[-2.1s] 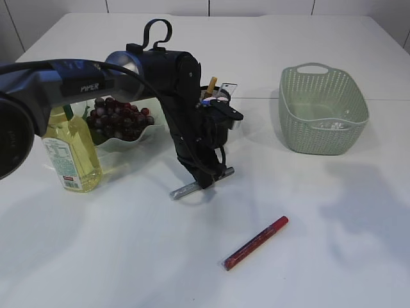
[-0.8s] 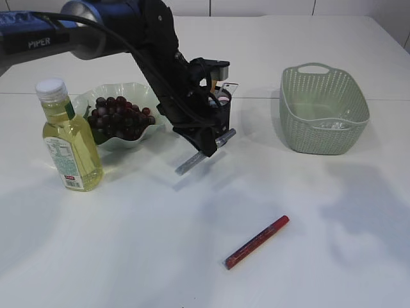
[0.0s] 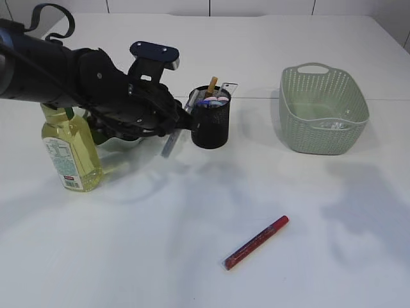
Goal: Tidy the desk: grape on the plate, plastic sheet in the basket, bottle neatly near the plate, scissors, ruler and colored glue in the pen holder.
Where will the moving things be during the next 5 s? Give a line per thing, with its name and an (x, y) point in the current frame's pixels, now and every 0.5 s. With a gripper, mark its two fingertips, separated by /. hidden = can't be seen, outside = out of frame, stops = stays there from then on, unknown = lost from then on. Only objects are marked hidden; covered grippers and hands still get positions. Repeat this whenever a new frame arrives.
silver glitter glue tube: (180, 123) (179, 67) (189, 46) (197, 54) (204, 62) (210, 64) (212, 64) (213, 64) (209, 84) (203, 110) (203, 110)
robot's left gripper: (189, 123)/(191, 123) (186, 65)/(188, 65) (197, 44)/(198, 44) (208, 49)/(210, 49) (212, 59)/(213, 59) (219, 62)/(220, 63) (221, 62)/(223, 62) (220, 62)/(224, 62) (218, 61)/(226, 63) (217, 62)/(228, 64) (209, 45)/(221, 47)

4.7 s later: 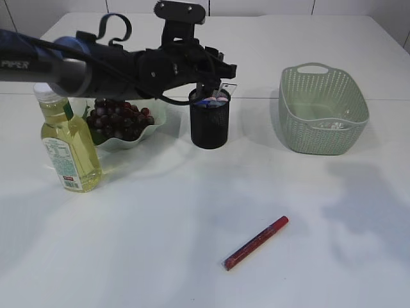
robot's left gripper: (218, 57)/(229, 59) (192, 49)/(205, 52) (123, 52)/(138, 57) (81, 8)/(99, 11) (5, 19)/(22, 23) outside outside stops
robot's right gripper: outside outside (394, 189)/outside (337, 178)/(376, 191) (285, 210)/(321, 227) (261, 202)/(290, 224) (252, 212)/(276, 235) (245, 213)/(268, 236) (248, 206)/(270, 228) (245, 213)/(268, 233) (246, 226)/(269, 246)

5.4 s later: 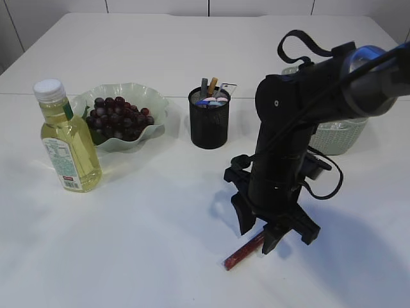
robot's right gripper: (245, 237)/(266, 254) (245, 236)/(265, 253) (246, 235)/(266, 251) (247, 233)/(267, 249) (245, 237)/(264, 253) (245, 235)/(265, 251) (246, 235)/(266, 251) (246, 238)/(265, 254) (248, 242)/(263, 253) (251, 244)/(259, 250) (250, 241)/(256, 245)

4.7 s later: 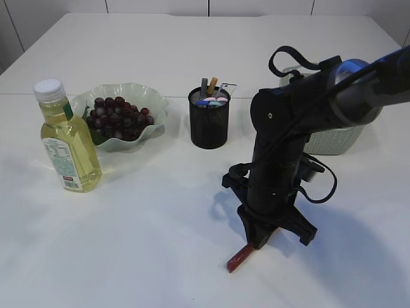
red glitter glue tube: (257, 243) (250, 234) (261, 237) (255, 218) (223, 144) (214, 106) (211, 60) (208, 42) (207, 41) (207, 44) (209, 49)
robot's right gripper: (252, 244)/(258, 249) (246, 232)/(253, 235) (258, 239)/(265, 239) (249, 225)/(255, 223) (216, 145)/(222, 143) (210, 111)/(216, 108) (214, 58)/(220, 55) (207, 43)/(212, 40) (200, 39)/(205, 37) (202, 55)/(207, 53) (200, 60)/(205, 58)

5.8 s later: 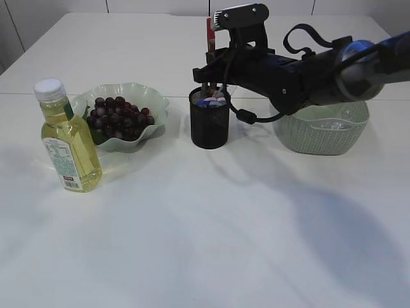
red glitter glue tube: (212, 56) (212, 63) (212, 64) (214, 94) (216, 112) stops
robot's right gripper: (209, 59)/(214, 58) (209, 65)/(214, 64) (208, 65)/(214, 64) (207, 65)/(215, 63) (204, 66)/(218, 62) (214, 32)/(229, 28) outside outside (371, 18)/(405, 9) outside outside

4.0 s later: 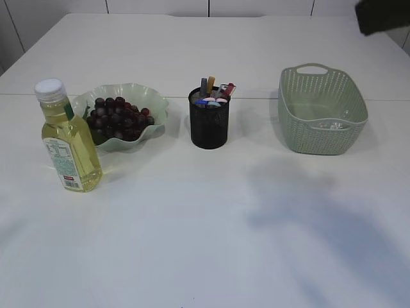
robot's right gripper: (371, 18)/(405, 9) outside outside stops

